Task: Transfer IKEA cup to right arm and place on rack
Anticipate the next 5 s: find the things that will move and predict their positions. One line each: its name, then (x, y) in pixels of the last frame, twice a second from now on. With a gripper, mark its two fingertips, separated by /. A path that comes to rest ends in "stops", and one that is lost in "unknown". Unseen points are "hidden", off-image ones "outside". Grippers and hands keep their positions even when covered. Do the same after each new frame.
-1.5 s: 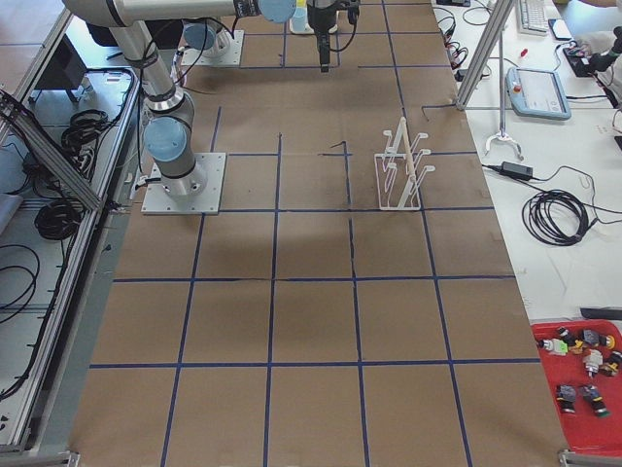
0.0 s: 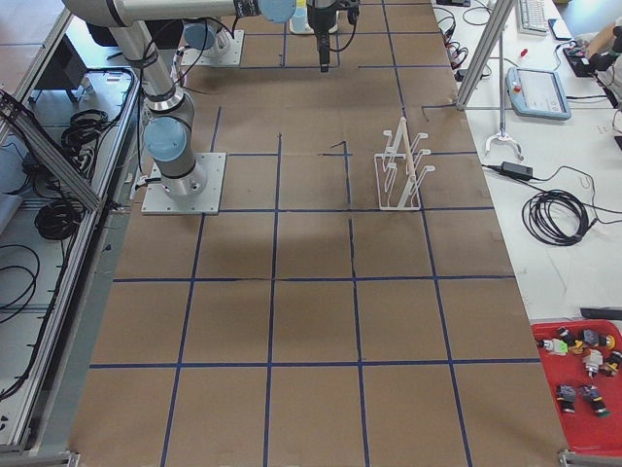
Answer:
robot's left gripper: outside outside outside outside (335, 8)/(336, 19) (331, 17)/(332, 27) (330, 19)/(331, 27) (330, 20)/(330, 20) outside outside outside
robot's right gripper: (323, 53)/(325, 72) (323, 53)/(325, 72) (323, 56)/(325, 74) (321, 56)/(323, 75) (323, 56)/(325, 75) (344, 60)/(346, 79) (387, 42)/(385, 66) (394, 24)/(385, 53) (387, 13)/(374, 41) (381, 10)/(367, 36) (374, 16)/(360, 41)

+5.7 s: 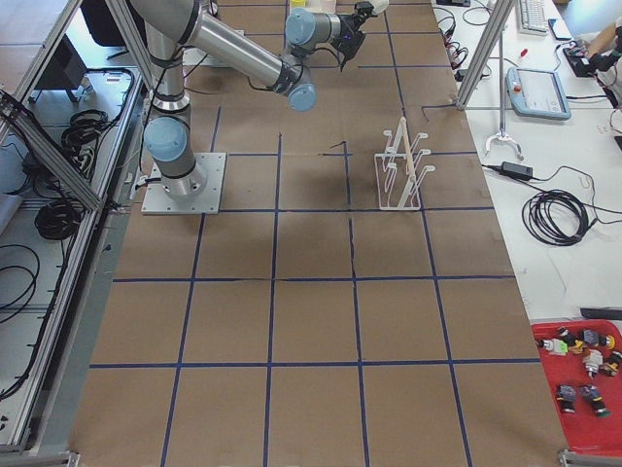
white cup: (379, 3) (372, 11) (364, 19) (363, 20) (363, 21) (363, 21) (363, 21) (363, 21) (363, 20) (366, 19) (380, 23)
robot's left gripper: outside (361, 9)/(361, 9) (353, 17)/(352, 17) (352, 17)/(352, 17) (353, 17)/(352, 17) (353, 17)/(352, 17) (353, 17)/(352, 17) (353, 16)/(352, 16) (355, 15)/(351, 14) (363, 1)/outside outside
robot's right gripper: (376, 18)/(362, 42) (378, 20)/(362, 41) (374, 23)/(358, 43) (370, 21)/(354, 42) (372, 15)/(356, 37) (373, 13)/(358, 35) (373, 13)/(358, 35) (371, 15)/(360, 31) (371, 14)/(360, 30) (373, 12)/(362, 29) (389, 15)/(380, 34)

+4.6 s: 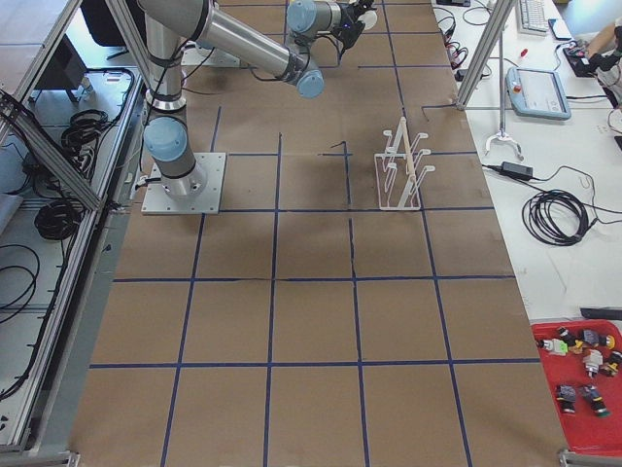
white cup: (367, 18) (386, 26) (405, 41) (425, 64) (429, 82) (433, 99) (435, 113) (431, 122) (427, 131) (423, 140) (421, 145)
robot's left gripper: outside outside outside outside outside outside outside (306, 7)/(307, 18) (303, 18)/(304, 28) (300, 19)/(300, 29) (301, 24)/(301, 25)
robot's right gripper: (375, 12)/(365, 28) (396, 17)/(388, 37) (417, 38)/(415, 60) (431, 57)/(432, 78) (438, 83)/(440, 100) (442, 100)/(442, 115) (446, 105)/(446, 120) (440, 114)/(440, 129) (432, 122)/(431, 137) (430, 117)/(430, 137) (437, 97)/(437, 118)

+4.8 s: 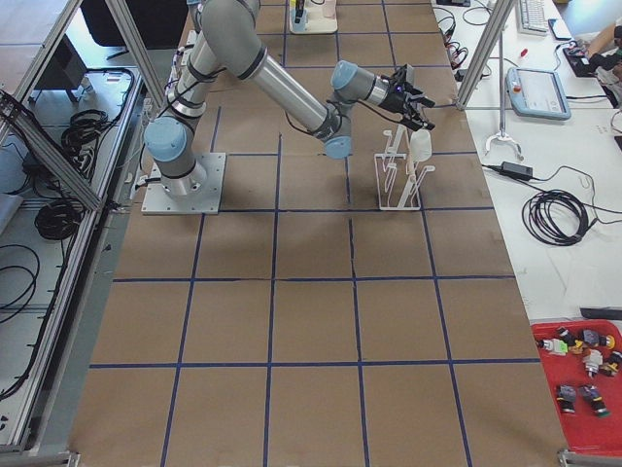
light blue cup: (298, 19) (304, 10) (307, 6) hidden hidden hidden hidden (378, 4) (374, 8) stops
robot's left gripper: (300, 22)/(300, 28) (304, 19)/(304, 19) outside outside outside outside outside (364, 2)/(363, 2) (359, 7)/(359, 7) stops
robot's right gripper: (435, 108)/(434, 128) (438, 78)/(438, 99) (424, 50)/(425, 73) (402, 31)/(404, 60) (395, 23)/(391, 55) (391, 19)/(382, 49) (384, 14)/(372, 40) (379, 14)/(365, 38) (376, 12)/(361, 35) (372, 12)/(358, 34) (374, 6)/(360, 30)

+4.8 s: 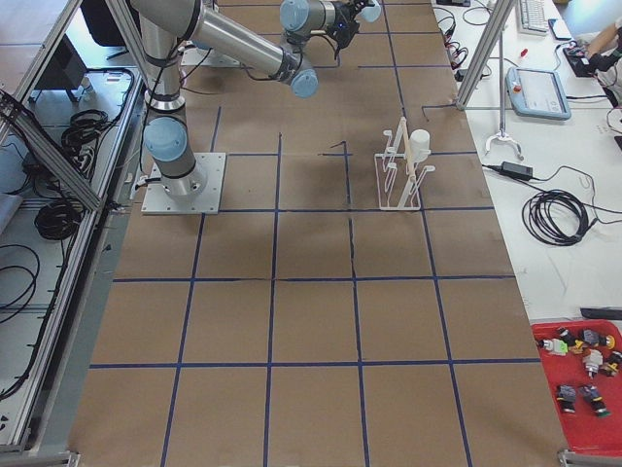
light blue cup: (371, 11) (371, 11) (371, 11) (371, 11) (370, 12) (369, 12) (370, 12) (387, 28) (404, 45) (421, 67) (434, 102)
robot's left gripper: (358, 8)/(358, 8) (358, 8)/(358, 8) (358, 8)/(358, 8) (358, 7)/(358, 7) (358, 7)/(358, 7) (365, 5)/(352, 3) outside outside outside outside outside
robot's right gripper: (373, 8)/(359, 31) (375, 3)/(362, 27) (377, 2)/(364, 26) (377, 2)/(364, 25) (376, 5)/(366, 23) (376, 5)/(366, 22) (377, 4)/(367, 21) (393, 13)/(384, 32) (412, 32)/(406, 53) (430, 60)/(427, 82) (443, 103)/(445, 122)

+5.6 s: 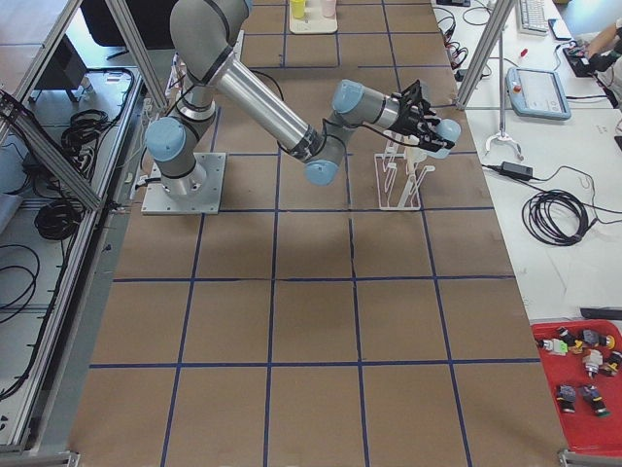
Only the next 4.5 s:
light blue cup: (443, 138) (443, 154) (437, 161) (431, 169) (426, 175) stops
robot's right gripper: (451, 131)/(455, 148) (452, 148)/(455, 164) (446, 149)/(450, 165) (440, 148)/(444, 167) (439, 143)/(444, 166) (436, 124)/(440, 148) (406, 104)/(408, 129) (366, 90)/(367, 114) (348, 75)/(347, 94) (332, 64)/(331, 83)

